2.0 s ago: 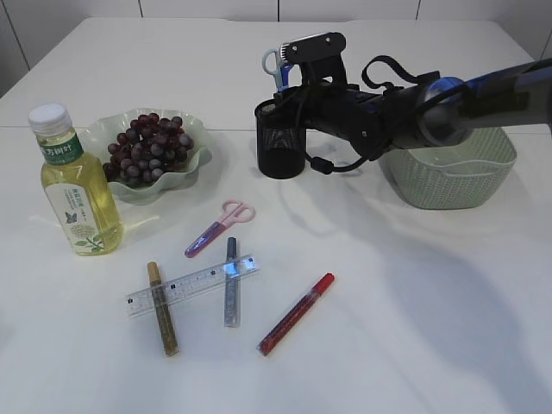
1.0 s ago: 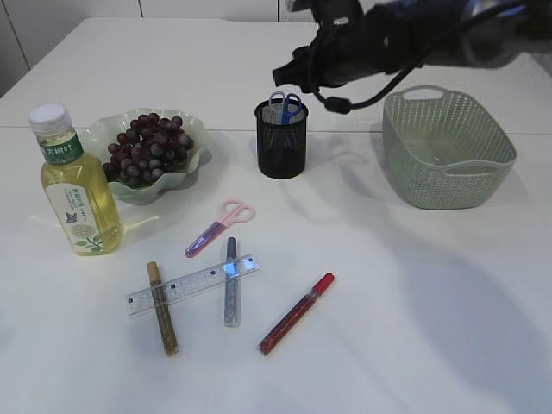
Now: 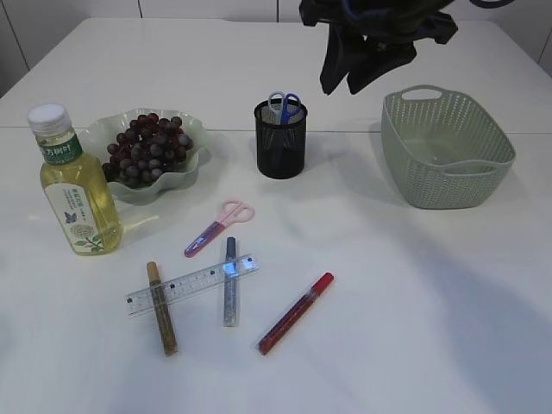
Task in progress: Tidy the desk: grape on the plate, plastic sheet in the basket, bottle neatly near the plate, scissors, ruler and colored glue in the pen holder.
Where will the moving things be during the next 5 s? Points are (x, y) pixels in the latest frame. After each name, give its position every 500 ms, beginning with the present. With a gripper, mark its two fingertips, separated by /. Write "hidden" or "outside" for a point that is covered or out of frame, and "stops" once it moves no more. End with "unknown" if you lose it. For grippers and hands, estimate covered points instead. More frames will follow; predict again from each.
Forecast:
robot's left gripper: outside outside (85, 135)/(119, 144) (153, 158)/(182, 168) (162, 214)/(187, 226) (187, 211)/(210, 227) (187, 223)/(210, 239) (184, 224)/(209, 236) (190, 239)/(215, 250) (190, 245)/(216, 256) (194, 247)/(220, 257)
robot's right gripper: (309, 85)/(333, 87) (356, 127)/(383, 128) (454, 275)/(484, 272) (478, 314)/(507, 309) (489, 312)/(517, 304) (502, 308)/(529, 299) stops

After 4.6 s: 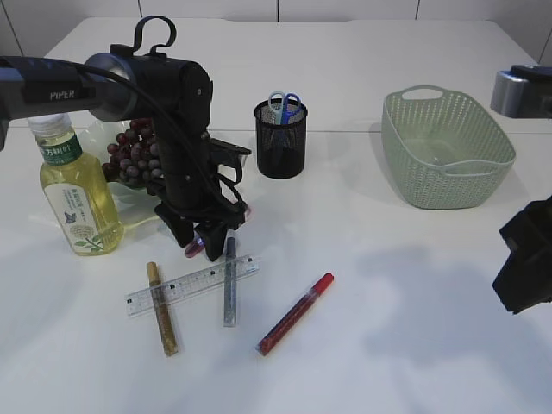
robot's left gripper: (192, 246)/(217, 257) (195, 247)/(220, 257) (192, 244)/(214, 254) (193, 242)/(214, 253) (194, 242)/(213, 252) (196, 243)/(212, 250) (199, 241)/(212, 248) stops

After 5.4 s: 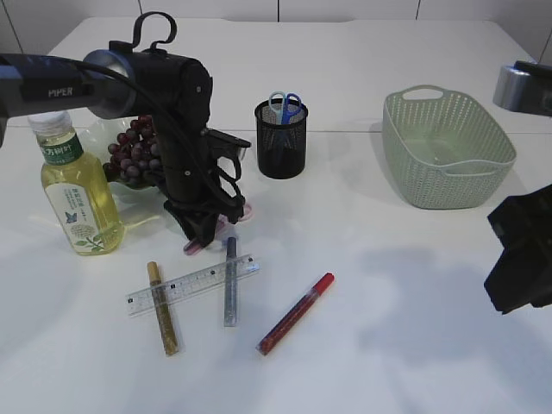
pink scissors: (218, 224) (217, 219) (216, 204) (215, 186) (214, 152) (220, 117) (243, 103) (264, 92) (275, 86) (286, 83) (294, 80)
robot's left gripper: (201, 239)/(209, 242) (199, 233)/(207, 236) (197, 219)/(205, 223) (196, 204)/(205, 208) (192, 169)/(201, 172) (196, 136)/(206, 138) (220, 126)/(230, 126) (246, 120)/(256, 119) (254, 113)/(265, 112) (269, 108)/(279, 106) (278, 105)/(289, 103)
robot's right gripper: (492, 309)/(522, 304) (489, 310)/(519, 305) (473, 304)/(504, 302) (426, 276)/(455, 275) (347, 224)/(372, 229) (311, 129)/(333, 143) (314, 95)/(334, 114) (303, 87)/(321, 106) (297, 60)/(319, 84) (286, 53)/(311, 83) (275, 40)/(300, 70)

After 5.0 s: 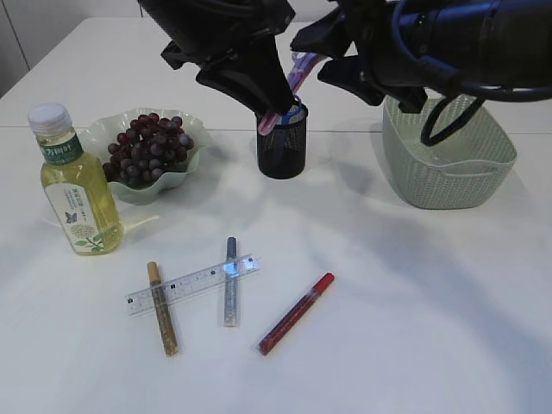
pink scissors: (294, 80) (296, 80) (297, 81) (298, 81) (298, 81) (298, 81) (301, 80) (314, 79) (319, 86) (324, 93) (327, 95)
robot's left gripper: (278, 105)/(289, 103) (279, 105)/(290, 103) (282, 104)/(293, 102) (283, 105)/(294, 102) (284, 104)/(295, 102) (282, 105)/(301, 99) (282, 105)/(302, 99) (280, 93)/(300, 87) (245, 101)/(268, 99) (188, 96)/(210, 101) (185, 95)/(207, 101)
robot's right gripper: (277, 42)/(301, 72) (258, 58)/(282, 86) (261, 64)/(273, 79) (264, 68)/(268, 73) (263, 68)/(267, 73) (263, 68)/(267, 73) (263, 68)/(267, 73) (281, 64)/(285, 69) (284, 65)/(288, 70) (284, 73)/(288, 77) (288, 79)/(293, 80)

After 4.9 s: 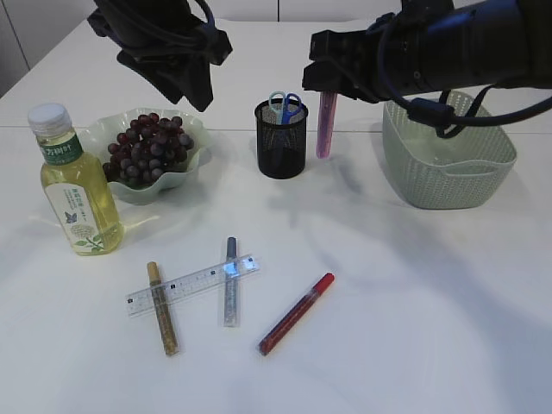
pink scissors: (329, 99) (316, 76) (303, 52) (293, 52) (285, 65) (286, 66) (286, 66) (286, 66) (287, 68) (289, 73) (283, 106)
robot's left gripper: (185, 95)/(207, 101) (176, 92)/(198, 100) (170, 90)/(191, 98) (168, 89)/(189, 97) (166, 88)/(187, 97) stops
robot's right gripper: (290, 83)/(294, 84) (272, 50)/(277, 49) (270, 27)/(274, 26) (263, 37)/(268, 37) (257, 49)/(261, 49) (258, 53)/(262, 52) (257, 53)/(262, 52) (257, 53)/(261, 52) (257, 52)/(261, 52) (260, 60)/(264, 60) (260, 60)/(265, 60)

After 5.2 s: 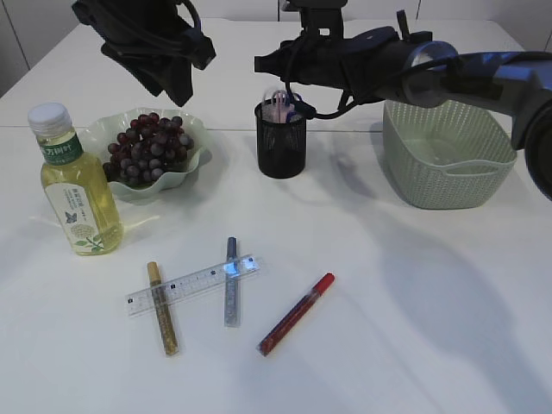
robot's left gripper: (165, 88)/(185, 96) (164, 88)/(184, 96) (157, 84)/(177, 93) (157, 84)/(177, 92) (159, 85)/(179, 94) (171, 90)/(190, 97) (167, 148)/(186, 156) (171, 221)/(191, 240) (173, 258)/(188, 286) (183, 267)/(197, 295) (181, 269)/(193, 297)
robot's right gripper: (256, 61)/(267, 60) (252, 62)/(266, 61) (248, 39)/(263, 38) (269, 85)/(280, 85) (342, 113)/(357, 112) (384, 92)/(402, 91) (445, 133)/(467, 132) (518, 193)/(545, 192) (548, 186)/outside outside outside

